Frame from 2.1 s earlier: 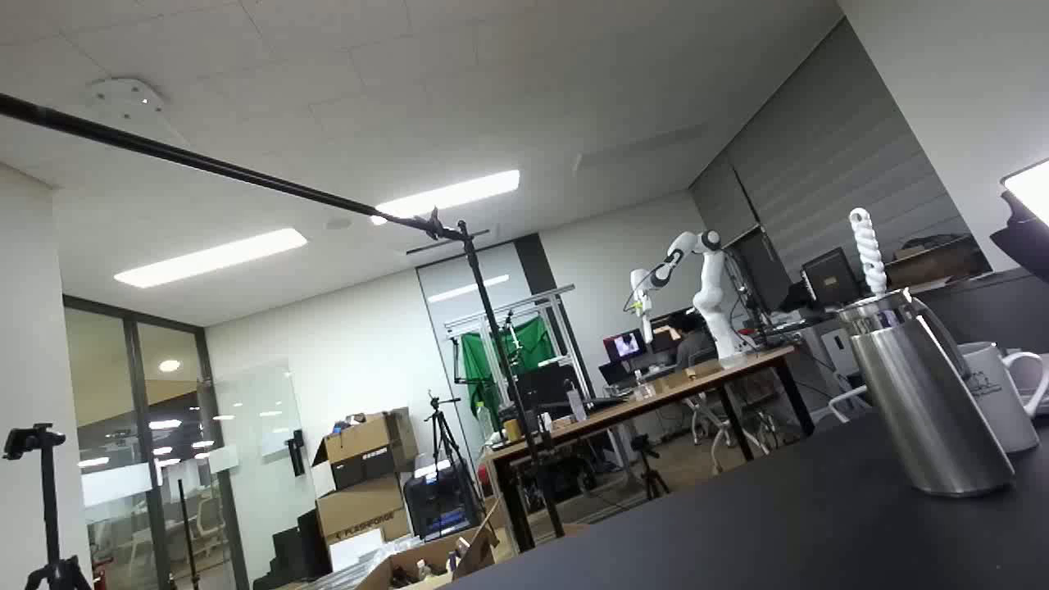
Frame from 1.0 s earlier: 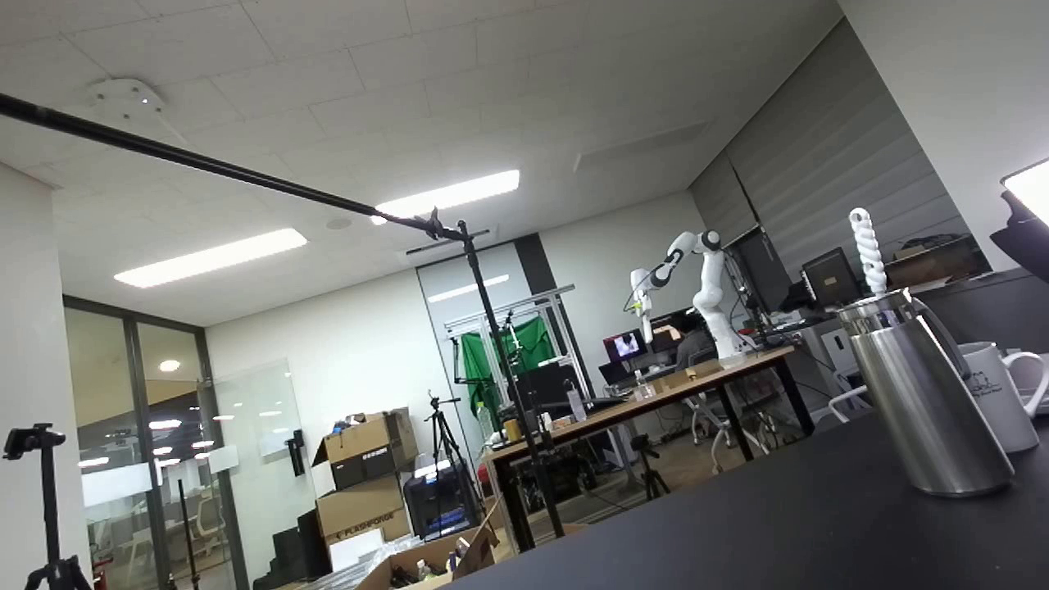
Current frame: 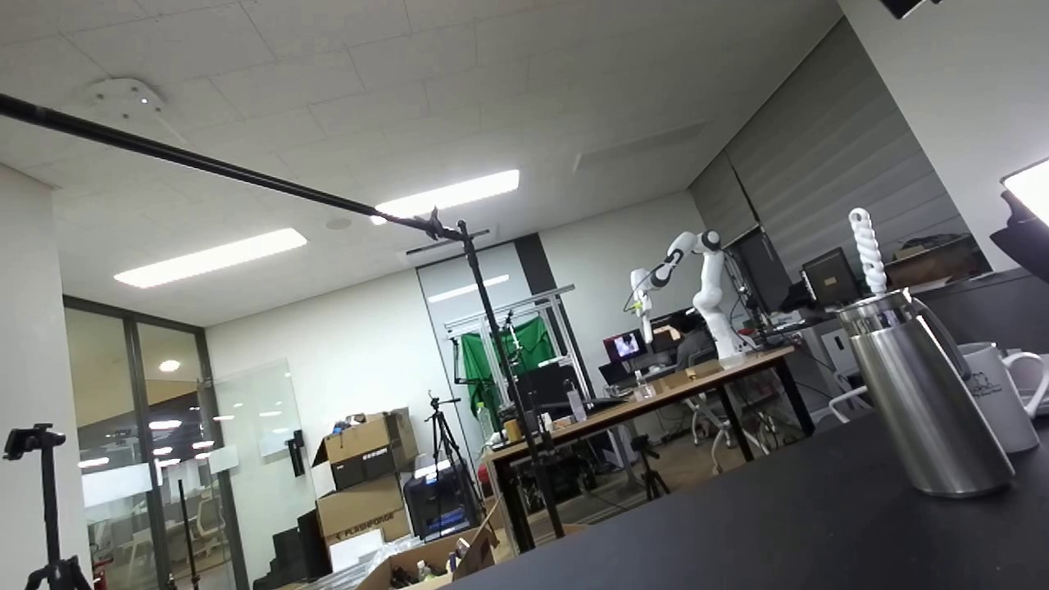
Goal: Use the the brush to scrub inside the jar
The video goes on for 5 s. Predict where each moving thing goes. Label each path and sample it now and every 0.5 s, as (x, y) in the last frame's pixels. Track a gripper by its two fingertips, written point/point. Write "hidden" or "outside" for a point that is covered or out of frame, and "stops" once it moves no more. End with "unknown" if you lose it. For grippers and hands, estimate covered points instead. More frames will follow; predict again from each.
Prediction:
gripper: outside/(916, 8) (917, 49)/(920, 26) (893, 79)/(898, 46) (874, 95)/(883, 67) (837, 175)/(850, 159) (875, 204)/(887, 192) (903, 206)/(891, 213) (914, 215)/(873, 236) (889, 226)/(834, 249) (883, 236)/(842, 252) (884, 230)/(873, 235)

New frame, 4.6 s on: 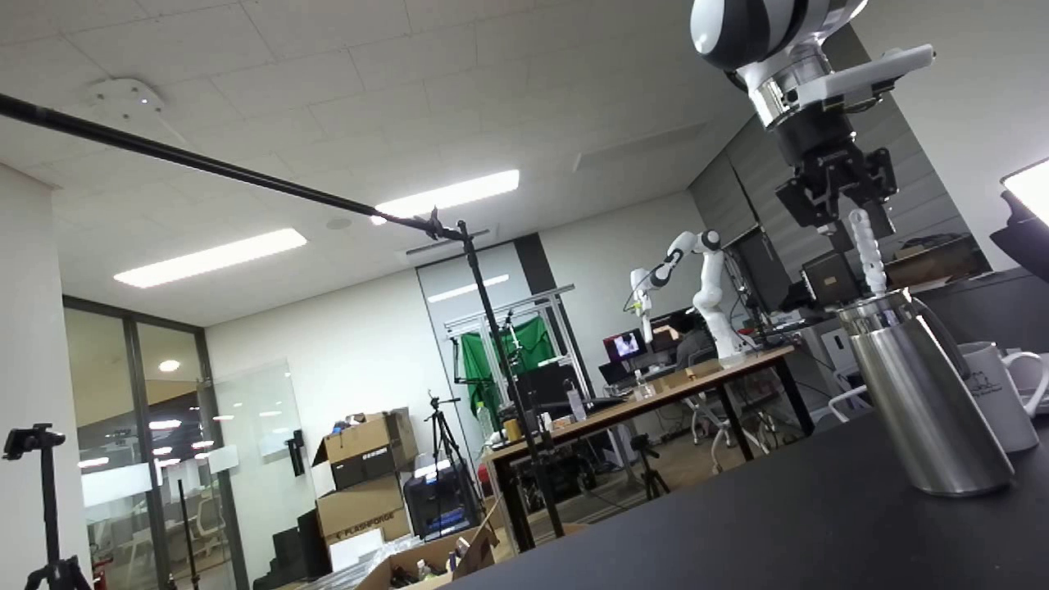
white bottle brush: (893, 334) (890, 316) (886, 297) (879, 279) (866, 259) (861, 255) (872, 281) (873, 293) (845, 260) (854, 294) (865, 326)
stainless steel jar: (924, 397) (928, 396) (932, 395) (933, 395) (931, 397) (924, 401) (910, 411) (898, 418) stops
gripper: (883, 236)/(846, 250) (885, 228)/(877, 231) (900, 211)/(894, 213) (871, 163)/(867, 162) (846, 132)/(843, 131) (866, 143)/(863, 141) (908, 183)/(906, 181) (897, 179)/(895, 176) (843, 133)/(841, 129) (838, 160)/(838, 156) (859, 213)/(859, 210)

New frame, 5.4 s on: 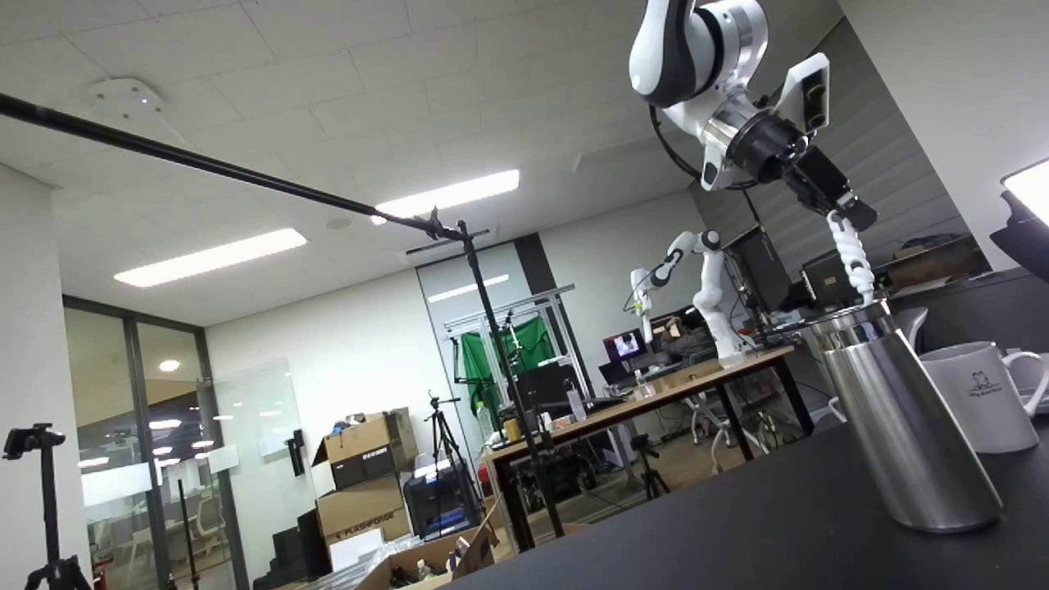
white bottle brush: (880, 343) (845, 287) (861, 298) (880, 314) (865, 303) (848, 291) (870, 328) (881, 307) (888, 314) (893, 329) (898, 343)
stainless steel jar: (902, 420) (902, 420) (905, 420) (908, 421) (914, 423) (921, 426) (931, 429) stops
gripper: (869, 227)/(870, 224) (837, 166)/(839, 162) (831, 160)/(832, 156) (877, 195)/(878, 191) (860, 147)/(862, 143) (823, 153)/(824, 149) (856, 210)/(856, 206) (876, 190)/(878, 186) (837, 129)/(840, 124) (842, 187)/(845, 182) (879, 218)/(882, 214)

